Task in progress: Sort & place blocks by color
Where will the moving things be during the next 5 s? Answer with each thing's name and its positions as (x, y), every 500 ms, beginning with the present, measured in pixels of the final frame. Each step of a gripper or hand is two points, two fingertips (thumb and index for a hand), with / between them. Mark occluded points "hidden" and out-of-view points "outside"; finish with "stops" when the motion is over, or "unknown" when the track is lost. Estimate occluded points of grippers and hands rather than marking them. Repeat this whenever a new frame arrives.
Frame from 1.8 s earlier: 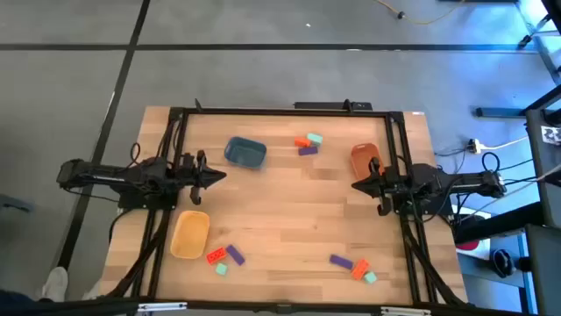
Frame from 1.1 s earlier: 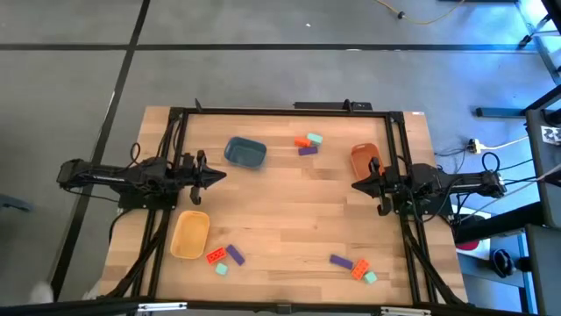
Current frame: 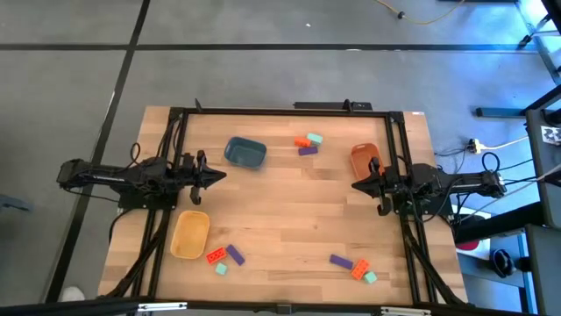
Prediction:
robot's left gripper: (227, 176)/(227, 176) (227, 176)/(227, 176) (227, 176)/(227, 176) (227, 176)/(227, 176) (227, 176)/(227, 176) (227, 176)/(227, 176) (227, 176)/(227, 176) (227, 176)/(227, 176) (227, 175)/(227, 175) (226, 155)/(227, 159) (230, 148)/(232, 160)

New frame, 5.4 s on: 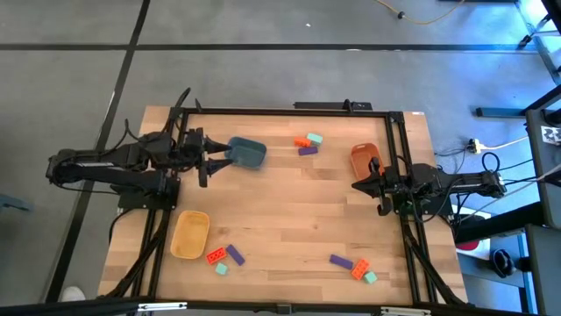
robot's left gripper: (232, 148)/(234, 160) (231, 147)/(234, 158) (232, 146)/(234, 157) (232, 146)/(234, 157) (232, 146)/(234, 157) (241, 204)/(239, 217) (240, 246)/(231, 257) (242, 250)/(233, 261) (242, 248)/(234, 259) (244, 246)/(235, 257) (244, 245)/(240, 250)
robot's right gripper: (352, 186)/(352, 185) (374, 164)/(373, 164) (374, 145)/(374, 145) (350, 156)/(350, 155) (349, 164)/(349, 151) stops

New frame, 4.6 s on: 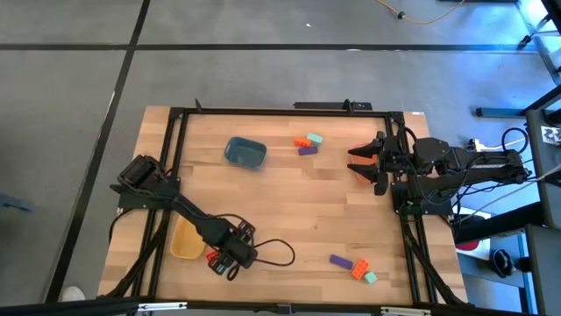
purple rectangular block: hidden hidden hidden (264, 149) (264, 152) (255, 135) (249, 143) (248, 156) stops
robot's left gripper: (244, 245)/(236, 256) (243, 247)/(241, 249) (259, 191)/(259, 194) (269, 153)/(270, 156) (267, 154)/(267, 156) (262, 135)/(263, 137) (239, 154)/(240, 156) (244, 156)/(245, 158) (243, 154)/(245, 159) (246, 141)/(249, 150) (257, 139)/(258, 149)

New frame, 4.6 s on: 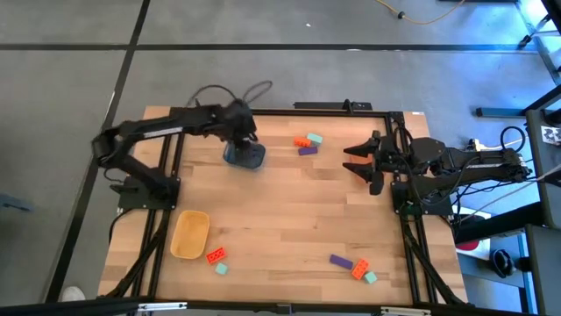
purple rectangular block: (341, 262) (341, 262) (341, 262) (341, 262) (341, 262) (341, 262) hidden hidden (345, 227) (315, 203) (315, 203)
robot's right gripper: (343, 164)/(344, 151) (344, 161)/(345, 147) (344, 161)/(345, 148) (339, 173)/(338, 161) (351, 245)/(352, 232) (344, 271)/(347, 257) (340, 269)/(343, 255) (343, 260)/(344, 253) (342, 231)/(344, 226) (314, 207)/(315, 202) (314, 207)/(314, 203)

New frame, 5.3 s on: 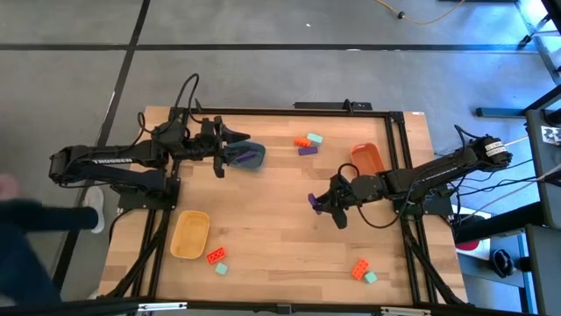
purple rectangular block: (315, 204) (304, 193) (293, 182) (286, 174) (284, 171) (283, 172) (283, 172) (278, 166) (247, 157) (236, 163) (235, 165)
human hand: (12, 178)/(18, 187) (21, 111)/(23, 118) (30, 43)/(28, 49) (36, 3)/(31, 7) outside outside outside outside outside outside outside
robot's left gripper: (250, 137)/(251, 147) (250, 137)/(251, 147) (264, 151)/(264, 161) (281, 161)/(281, 172) (282, 157)/(282, 169) (293, 163)/(293, 173) (293, 165)/(293, 171) (290, 162)/(290, 168) (255, 149)/(256, 154) (244, 158)/(243, 164) (244, 158)/(243, 163)
robot's right gripper: (313, 207)/(314, 202) (311, 204)/(312, 200) (294, 189)/(295, 184) (284, 175)/(285, 169) (282, 174)/(283, 168) (282, 177)/(282, 171) (282, 177)/(282, 171) (285, 181)/(285, 168) (315, 177)/(318, 158) (332, 165)/(329, 149) (332, 167)/(329, 150)

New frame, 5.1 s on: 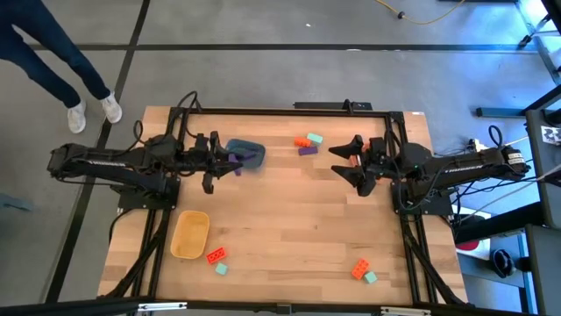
purple rectangular block: (235, 165) (239, 159) (242, 153) (246, 150) (248, 154) hidden hidden (250, 161) stops
robot's left gripper: (244, 158)/(243, 163) (244, 158)/(243, 163) (245, 158)/(245, 163) (253, 138)/(255, 142) (255, 149)/(257, 153) (254, 154)/(256, 159) (253, 153)/(256, 159) (257, 140)/(260, 146) (252, 140)/(254, 149) (241, 144)/(241, 153) (238, 145)/(237, 154)

